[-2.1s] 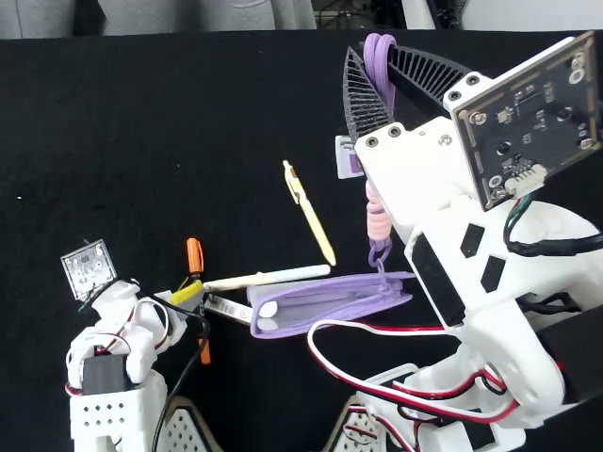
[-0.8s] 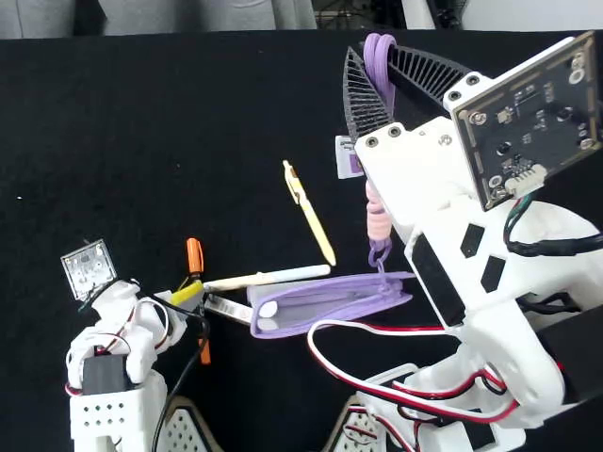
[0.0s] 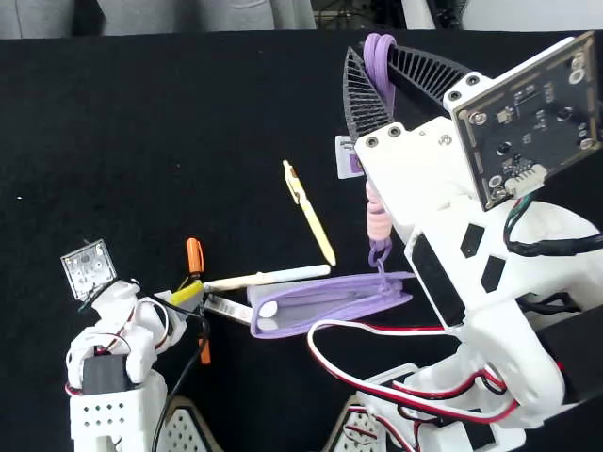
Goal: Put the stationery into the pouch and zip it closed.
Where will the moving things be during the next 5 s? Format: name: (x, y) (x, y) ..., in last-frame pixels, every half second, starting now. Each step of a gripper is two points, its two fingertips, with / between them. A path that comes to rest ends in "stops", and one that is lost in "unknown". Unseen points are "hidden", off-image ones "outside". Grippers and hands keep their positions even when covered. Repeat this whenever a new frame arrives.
orange and black marker: (199, 300) (199, 300) (199, 300) (199, 300) (199, 300) (199, 300) (199, 300) (199, 300) (199, 300) (195, 300) (187, 300)
left gripper: (203, 283)/(191, 291) (203, 283)/(191, 291) (203, 283)/(191, 291) (202, 283)/(190, 291) (202, 280)/(187, 290) (202, 278)/(184, 289) (185, 248)/(147, 266) (161, 207)/(102, 229) (183, 221)/(134, 236) (207, 240)/(163, 250) (198, 243)/(165, 250)

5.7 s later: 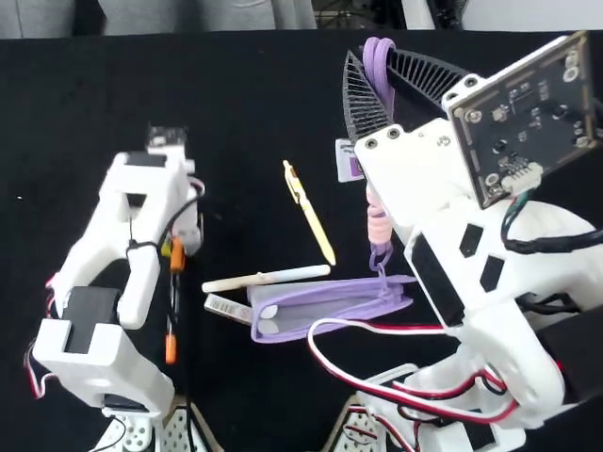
purple mesh pouch: (330, 308) (330, 308) (330, 308) (330, 308) (330, 308) (330, 307) (328, 297) (326, 291) (324, 277) (315, 260) (314, 252)
orange and black marker: (174, 299) (202, 223) (229, 147) (202, 207) (197, 238) (195, 254) (246, 291) (281, 281) (295, 274) (282, 264) (288, 278)
left gripper: (185, 248)/(169, 249) (227, 163)/(203, 162) (269, 79)/(237, 75) (224, 144)/(185, 133) (203, 194)/(169, 181) (173, 242)/(142, 223) (245, 284)/(223, 260) (302, 279)/(284, 258) (315, 273)/(298, 252) (303, 238)/(260, 209) (203, 212)/(136, 197)
right gripper: (349, 50)/(361, 47) (349, 50)/(361, 47) (349, 50)/(361, 47) (349, 50)/(361, 47) (348, 50)/(360, 47) (338, 45)/(350, 42) (322, 28)/(333, 25) (321, 23)/(333, 19) (311, 10)/(322, 6) (321, 1)/(332, 0) (333, 0)/(345, 0)

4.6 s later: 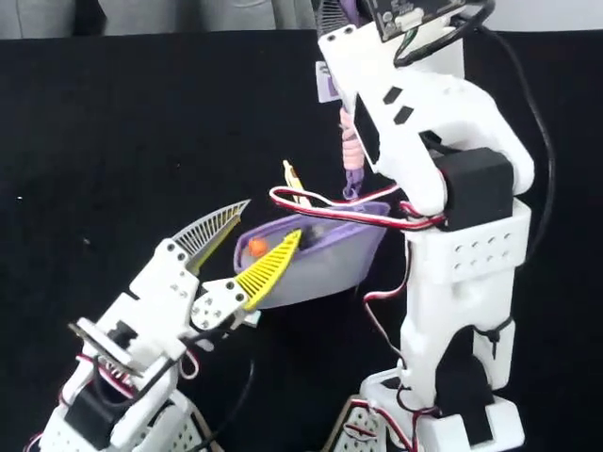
purple mesh pouch: (313, 257) (314, 250) (311, 241) (327, 236) (371, 240) (415, 244) (442, 246) stops
orange and black marker: (279, 262) (290, 282) (281, 268) (275, 260) hidden hidden hidden hidden hidden hidden hidden
white and cream pen: hidden (267, 278) (267, 278) (267, 277) (266, 276) (266, 274) (266, 273) (266, 273) (266, 273) hidden (208, 133)
left gripper: (301, 230)/(251, 200) (179, 207)/(107, 197) (175, 225)/(117, 219) (185, 240)/(139, 234) (217, 253)/(177, 237) (249, 265)/(215, 240) (278, 273)/(249, 245) (300, 276)/(279, 252) (318, 279)/(304, 260) (313, 270)/(305, 258) (263, 156)/(249, 149)
right gripper: (325, 0)/(336, 0) (335, 0)/(347, 0) outside outside outside outside (595, 2)/(601, 3) stops

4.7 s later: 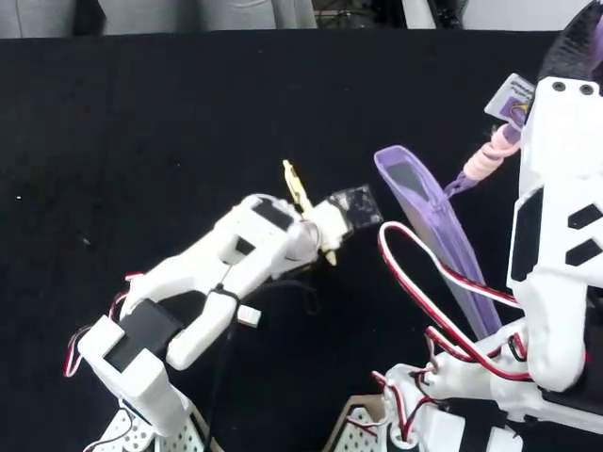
purple mesh pouch: (440, 242) (440, 243) (434, 247) (437, 252) (441, 257) stops
white and cream pen: hidden (208, 133) (291, 117) (342, 128) (356, 127) (367, 126) hidden hidden hidden hidden hidden
left gripper: (310, 264)/(303, 252) (232, 85)/(213, 80) (274, 63)/(254, 64) (326, 78)/(305, 75) (344, 78)/(323, 74) (359, 81)/(337, 75) (366, 92)/(339, 87) (372, 102)/(340, 99) (315, 116)/(284, 117) (250, 139)/(221, 144) (306, 176)/(277, 179)
right gripper: (597, 1)/(601, 2) (596, 0)/(601, 1) (561, 10)/(573, 11) (561, 19)/(574, 21) (569, 27)/(581, 30) (575, 34)/(587, 37) (575, 34)/(587, 37) (575, 34)/(587, 37) (574, 34)/(586, 37) (577, 35)/(589, 38) (593, 37)/(601, 40)

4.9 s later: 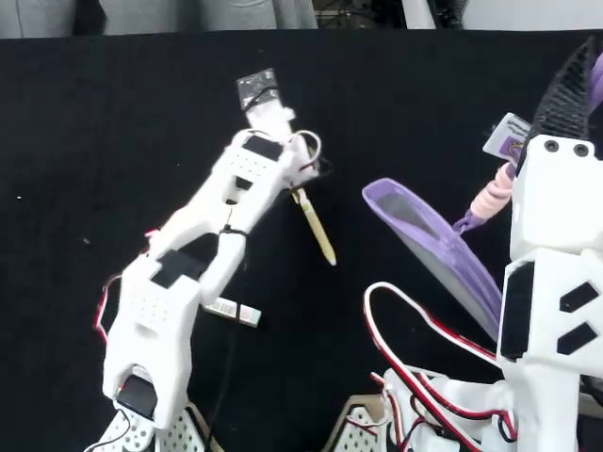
purple mesh pouch: (444, 257) (443, 256) (443, 256) (443, 256) (443, 256) (443, 256) (443, 257) (443, 258) (447, 258) (454, 268) (438, 257)
yellow click pen: (309, 212) (295, 214) (298, 211) (302, 188) (340, 179) (358, 182) (361, 172) (363, 156) (374, 176) hidden (396, 234)
left gripper: (307, 176)/(275, 179) (301, 178)/(286, 179) (296, 173)/(285, 175) (305, 142)/(291, 144) (348, 114)/(326, 118) (361, 117)/(332, 121) (361, 119)/(332, 119) (367, 104)/(340, 108) (399, 139)/(358, 147) (443, 183)/(419, 173) (215, 76)/(185, 79)

